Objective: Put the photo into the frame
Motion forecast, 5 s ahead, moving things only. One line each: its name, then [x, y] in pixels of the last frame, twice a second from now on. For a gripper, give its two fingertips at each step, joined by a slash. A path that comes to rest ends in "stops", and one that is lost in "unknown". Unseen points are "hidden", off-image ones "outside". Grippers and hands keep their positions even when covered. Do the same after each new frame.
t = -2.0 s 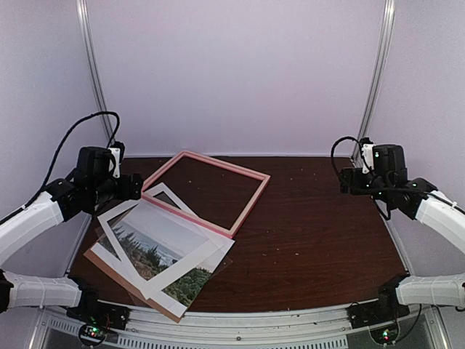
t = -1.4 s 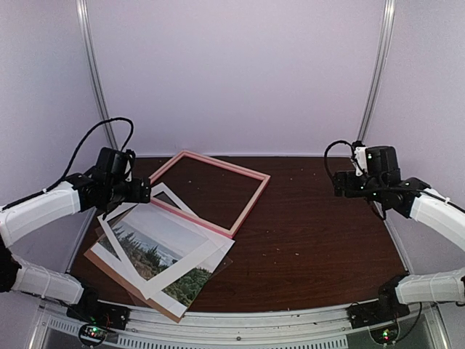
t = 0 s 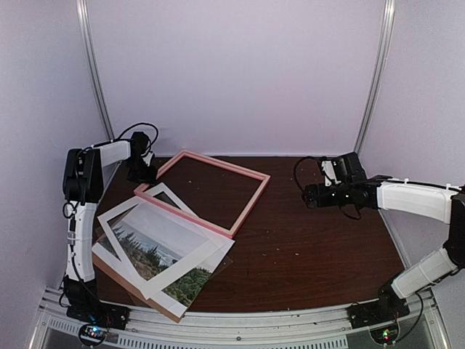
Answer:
pink wooden picture frame: [204, 188] [206, 188] [217, 188] [240, 205] [263, 224] [271, 231] [272, 231] [283, 226] [295, 223] stops
robot's left gripper: [142, 183]/[155, 185] [148, 185]/[154, 186] [160, 186]/[163, 187] [181, 179]/[184, 182] [213, 185]/[214, 189] [224, 193]/[225, 197] [225, 190]/[228, 197] [214, 183]/[222, 195] [168, 194]/[189, 207] [129, 220]/[155, 225] [113, 248]/[138, 242]
robot's right gripper: [303, 196]/[328, 194] [302, 199]/[327, 197] [302, 198]/[327, 196] [303, 201]/[328, 199] [299, 213]/[322, 207] [303, 221]/[318, 217] [311, 221]/[317, 220] [325, 219]/[330, 219] [331, 215]/[343, 213] [286, 208]/[305, 202] [211, 239]/[226, 231]

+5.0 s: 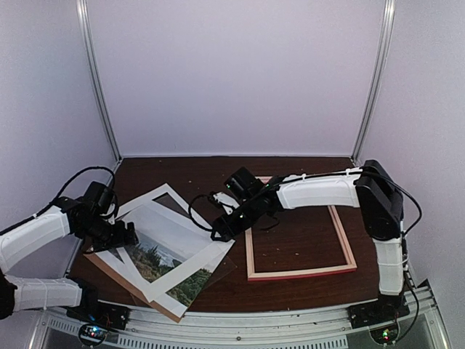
white mat border: [161, 236] [161, 236] [161, 236] [161, 235] [164, 233] [165, 233] [166, 233] [170, 232] [174, 232] [177, 231] [178, 230]
brown backing board: [158, 253] [158, 253] [158, 253] [159, 253] [161, 251] [162, 251] [163, 250] stops
robot's left gripper: [112, 247]/[138, 241] [115, 261]/[138, 250] [117, 271]/[139, 258] [119, 271]/[139, 258] [122, 268]/[141, 256] [126, 264]/[142, 252] [126, 263]/[142, 252] [124, 271]/[141, 259] [127, 271]/[142, 260] [128, 269]/[143, 258] [129, 268]/[144, 257]
robot's right gripper: [213, 238]/[229, 229] [206, 244]/[219, 239] [204, 244]/[216, 242] [205, 245]/[216, 243] [206, 243]/[221, 240] [207, 243]/[221, 240] [207, 243]/[222, 240] [209, 242]/[225, 239] [218, 248]/[234, 244] [228, 259]/[242, 255] [226, 260]/[236, 258]

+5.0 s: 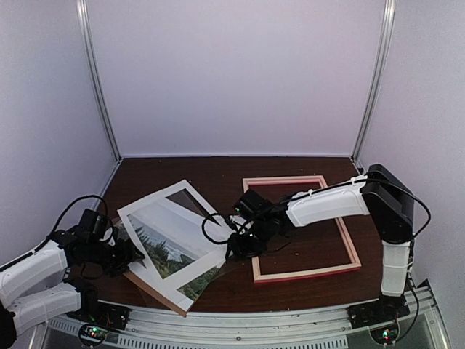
clear plastic sheet: [174, 244] [174, 243] [170, 242] [167, 241] [166, 241] [166, 240] [167, 237] [187, 221] [201, 221] [216, 223] [231, 220]
robot's left gripper: [129, 268]/[144, 257] [129, 268]/[144, 257] [129, 265]/[144, 255] [130, 265]/[145, 255] [133, 263]/[148, 253] [134, 262]/[149, 253] [132, 261]/[149, 251] [138, 251]/[157, 240] [149, 238]/[166, 226] [162, 234]/[180, 223] [175, 218]/[194, 209]
robot's right gripper: [226, 260]/[236, 258] [230, 259]/[236, 258] [221, 249]/[227, 250] [217, 249]/[224, 250] [213, 248]/[220, 249] [207, 245]/[213, 246] [210, 244]/[211, 244] [233, 215]/[234, 215] [248, 227]/[248, 227] [265, 233]/[265, 233] [282, 231]/[283, 231]

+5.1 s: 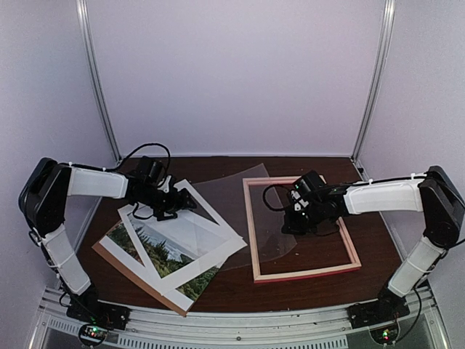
clear plastic sheet: [233, 220] [241, 218] [243, 217] [243, 217] [243, 215] [243, 213] [240, 214] [236, 217] [230, 219] [228, 218] [228, 210]
robot's left gripper: [177, 216]/[196, 207] [192, 207]/[210, 199] [201, 209]/[214, 201] [204, 212]/[213, 204] [211, 202]/[217, 195] [212, 201]/[214, 199] [211, 203]/[211, 203] [207, 200]/[207, 200] [199, 207]/[199, 207] [198, 202]/[198, 202] [202, 188]/[202, 188]
robot's right gripper: [283, 231]/[284, 231] [288, 234]/[288, 234] [288, 235]/[289, 235] [288, 236]/[288, 236] [287, 235]/[287, 235] [285, 234]/[285, 234] [282, 233]/[286, 234] [295, 223]/[313, 226] [335, 217]/[353, 219] [336, 226]/[350, 226] [335, 227]/[341, 228]

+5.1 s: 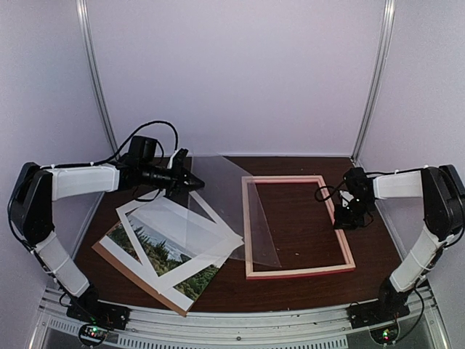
pink wooden picture frame: [294, 222] [287, 219] [286, 222] [285, 226] [281, 229] stops
clear plastic sheet: [227, 209] [223, 197] [221, 192] [232, 194] [249, 196] [276, 199] [304, 209] [295, 225] [286, 227] [283, 227] [282, 227]
white mat border: [176, 229] [169, 228] [168, 228] [166, 227] stops
robot's left gripper: [204, 186]/[204, 186] [205, 168]/[205, 168] [205, 164]/[205, 164] [213, 167]/[213, 167] [234, 172]/[234, 172] [270, 163]/[270, 163] [284, 184]/[284, 184] [264, 214]/[264, 214] [255, 219]/[255, 219] [252, 221]/[252, 221] [250, 221]/[250, 221]
robot's right gripper: [334, 227]/[340, 228] [328, 228]/[333, 228] [328, 230]/[333, 230] [331, 232]/[335, 232] [322, 235]/[333, 234] [343, 212]/[358, 216] [356, 203]/[372, 207] [352, 206]/[367, 210] [332, 214]/[350, 219] [325, 213]/[348, 218] [319, 220]/[342, 224]

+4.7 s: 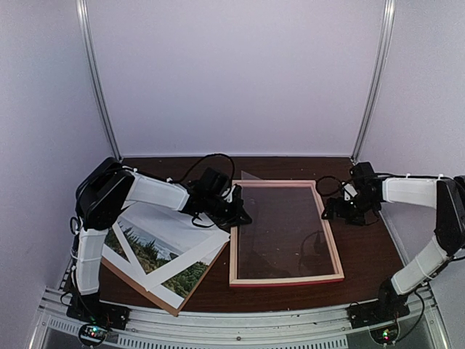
robot's right gripper: [322, 217]/[345, 222] [318, 220]/[341, 224] [318, 220]/[340, 224] [318, 220]/[341, 224] [318, 219]/[341, 223] [318, 218]/[340, 222] [314, 219]/[336, 223] [312, 215]/[334, 219] [293, 209]/[315, 211] [282, 218]/[302, 221] [282, 220]/[301, 222]

